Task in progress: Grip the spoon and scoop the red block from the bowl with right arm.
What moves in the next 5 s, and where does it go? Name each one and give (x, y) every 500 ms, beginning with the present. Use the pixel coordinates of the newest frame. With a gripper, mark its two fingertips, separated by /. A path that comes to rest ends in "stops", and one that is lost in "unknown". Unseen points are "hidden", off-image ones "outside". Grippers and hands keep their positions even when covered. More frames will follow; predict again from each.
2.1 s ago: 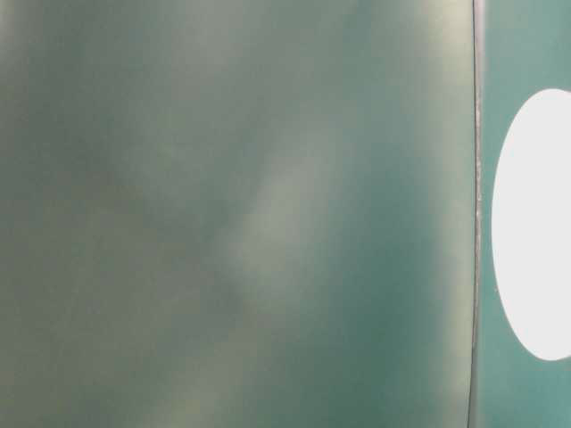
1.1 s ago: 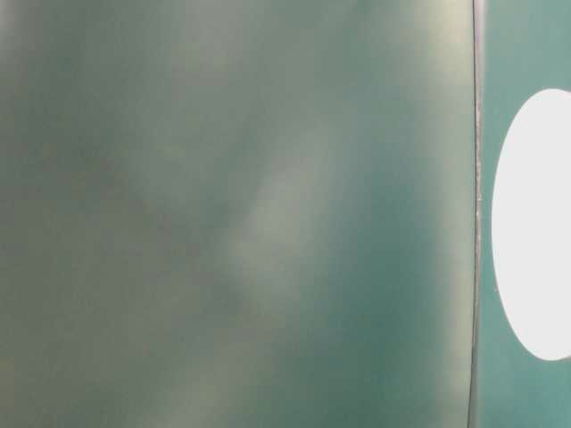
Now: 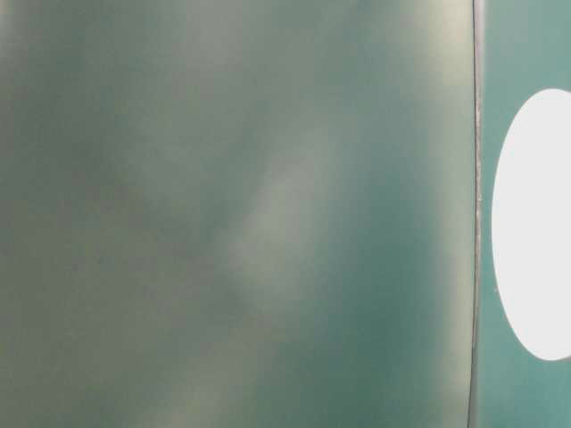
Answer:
red plastic spoon: hidden hidden hidden (526, 22) (434, 42) (398, 58) (436, 87) (477, 110) (507, 121) (533, 118) (548, 135)
robot's right gripper: outside outside outside outside outside outside (327, 19)/(344, 31) (362, 56)/(376, 64) (397, 83)/(400, 90) (427, 86)/(423, 94) (449, 112)/(442, 118)

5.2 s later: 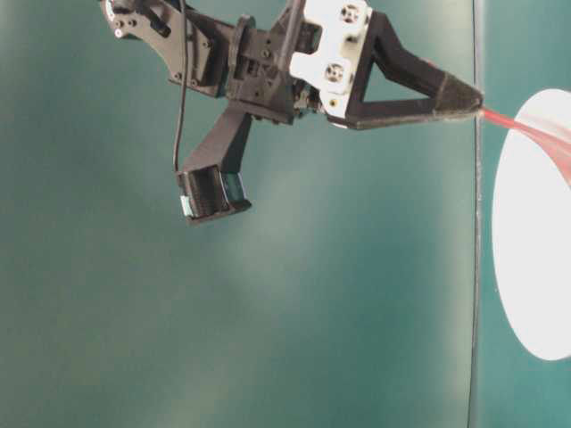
red plastic spoon: (553, 145) (560, 152) (560, 166) (559, 191) (554, 211) (546, 224) (536, 231) (518, 225) (492, 206) (484, 196) (439, 194)
small orange-red block: hidden hidden hidden hidden (569, 310) (569, 310) (563, 306) (535, 291) (502, 267) (488, 251) (439, 251)
robot's right gripper: (455, 125)/(448, 130) (470, 133)/(460, 138) (467, 145)/(457, 149) (466, 165)/(456, 167) (459, 191)/(450, 190) (456, 198)/(447, 196) (439, 195)/(432, 193) (425, 176)/(421, 174) (415, 143)/(410, 145) (406, 122)/(403, 126) (370, 118)/(371, 122)

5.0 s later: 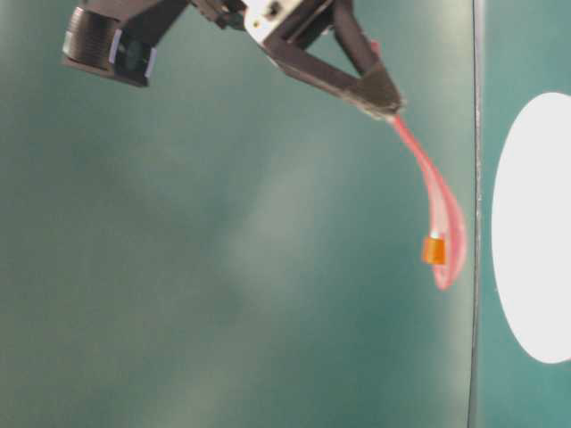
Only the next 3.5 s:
red plastic spoon: (436, 194) (412, 191) (387, 188) (362, 185) stops
small orange-red block: (436, 251) (411, 247) (386, 243) (361, 240) stops
robot's right gripper: (365, 118)/(367, 122) (331, 106)/(337, 112) (300, 106)/(310, 113) (285, 99)/(297, 107) stops

